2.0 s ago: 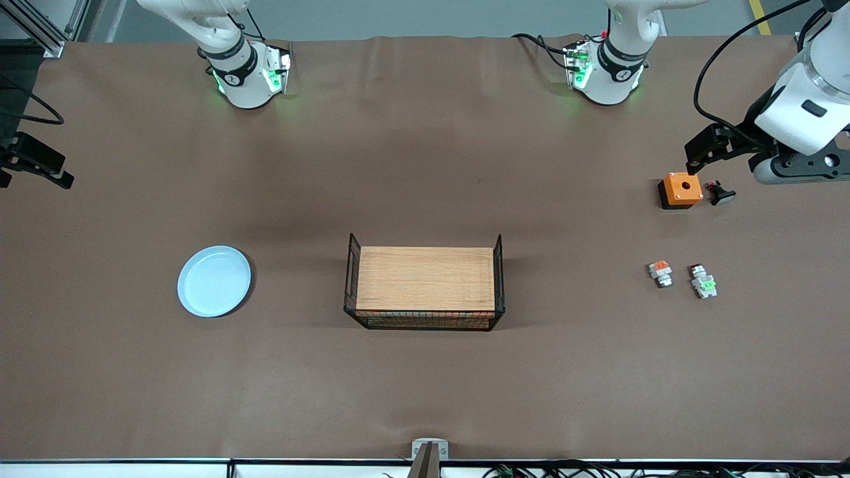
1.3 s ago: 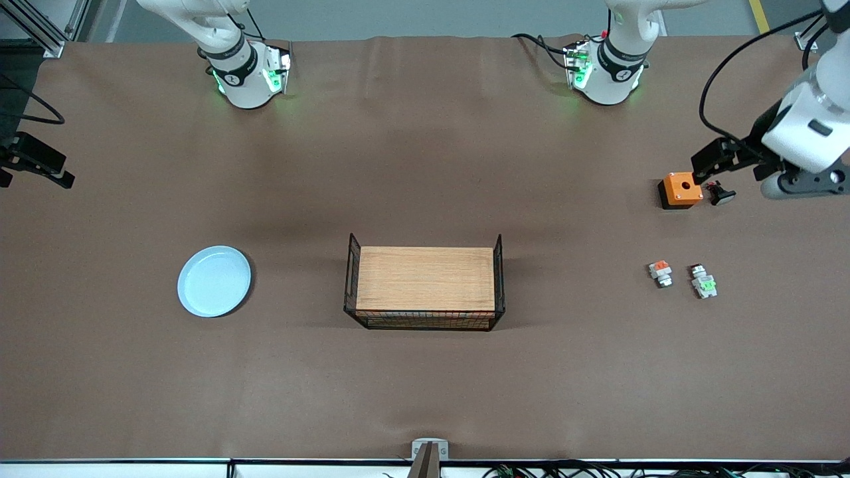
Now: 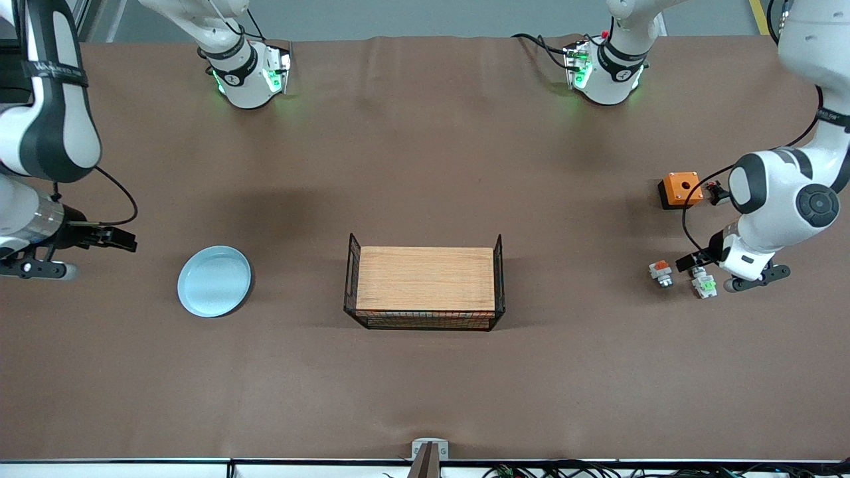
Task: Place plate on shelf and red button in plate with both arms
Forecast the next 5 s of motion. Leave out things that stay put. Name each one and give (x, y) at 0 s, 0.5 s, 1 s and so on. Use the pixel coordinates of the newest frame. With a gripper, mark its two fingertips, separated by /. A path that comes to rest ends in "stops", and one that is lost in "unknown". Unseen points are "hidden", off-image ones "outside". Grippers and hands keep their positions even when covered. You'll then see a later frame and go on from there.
light blue plate: (214, 281) (214, 281) (214, 281) (214, 282) (217, 282) (219, 282) (219, 259) (239, 215) (280, 167) (328, 165) (379, 183)
push button with green-white body: (704, 281) (704, 281) (704, 281) (705, 282) (716, 286) (721, 289) (718, 290) (717, 292) stops
robot's left gripper: (680, 268)/(712, 258) (684, 285)/(714, 274) (691, 290)/(721, 280) (693, 289)/(708, 284) (704, 296)/(718, 292) (713, 297)/(728, 293) (709, 301)/(725, 297) stops
robot's right gripper: (89, 244)/(132, 248) (130, 256)/(167, 259) (160, 265)/(190, 269) (176, 269)/(195, 273) (184, 270)/(194, 273) (186, 275)/(187, 276) (189, 254)/(189, 254) (183, 201)/(184, 202) (229, 141)/(230, 141) (325, 107)/(325, 107) (394, 128)/(395, 129)

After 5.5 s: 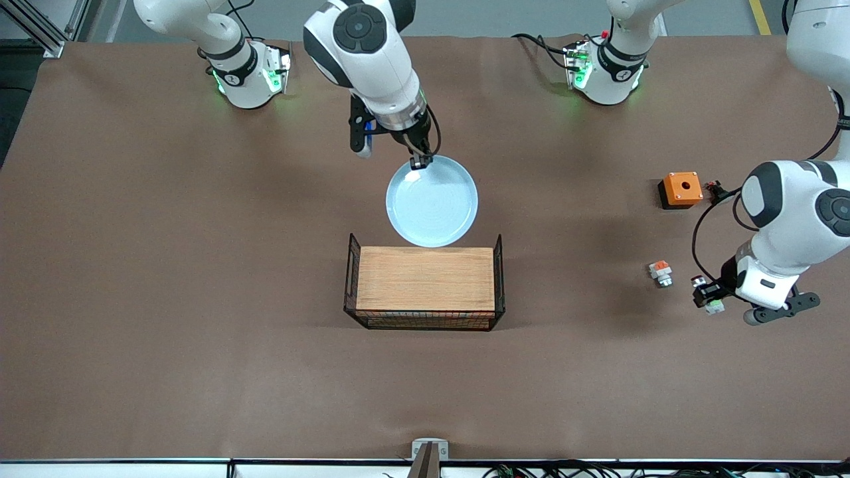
light blue plate: (432, 200) (428, 233) (419, 255) (423, 266) stops
push button with green-white body: (708, 295) (692, 287) (641, 278) (586, 262) (520, 241) (475, 231) (455, 233) (444, 236) (442, 239) (443, 252) (444, 261)
robot's left gripper: (699, 304)/(714, 299) (686, 297)/(702, 292) (629, 288)/(645, 282) (576, 273)/(592, 266) (496, 249)/(510, 239) (468, 239)/(482, 229) (444, 243)/(458, 233) (438, 247)/(451, 237) (436, 249)/(449, 239) (437, 257)/(449, 247) (431, 266)/(455, 247)
robot's right gripper: (428, 159)/(428, 160) (426, 190)/(426, 191) (418, 213)/(418, 214) (421, 227)/(421, 229) (413, 232)/(414, 245) (408, 212)/(411, 250) (373, 168)/(389, 209) (240, 133)/(275, 168) (156, 134)/(198, 156) (115, 138)/(159, 150) (76, 139)/(120, 147)

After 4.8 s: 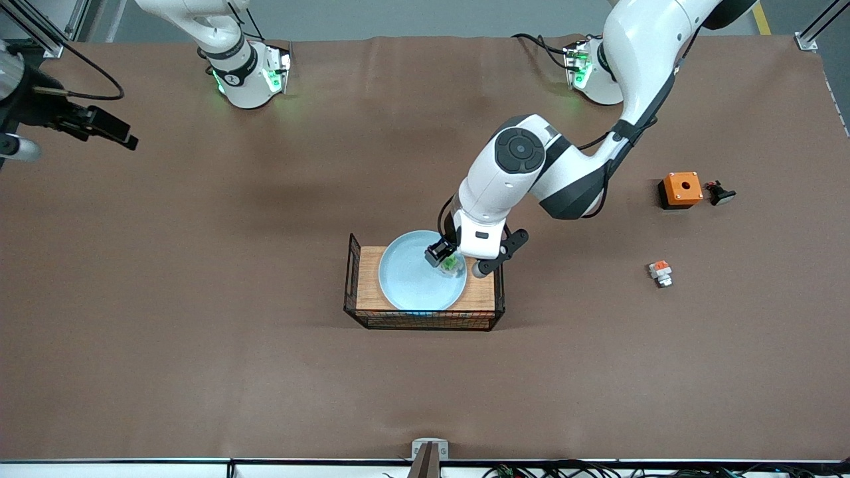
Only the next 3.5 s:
robot's left gripper: (434, 262)/(452, 248) (432, 269)/(461, 245) (456, 265)/(487, 238) (566, 249)/(603, 220) (689, 225)/(739, 200) (745, 187)/(801, 174) (736, 168)/(794, 162) (723, 144)/(778, 139)
robot's right gripper: (91, 137)/(135, 145) (54, 146)/(101, 152) (15, 166)/(67, 173) (12, 187)/(66, 194) stops

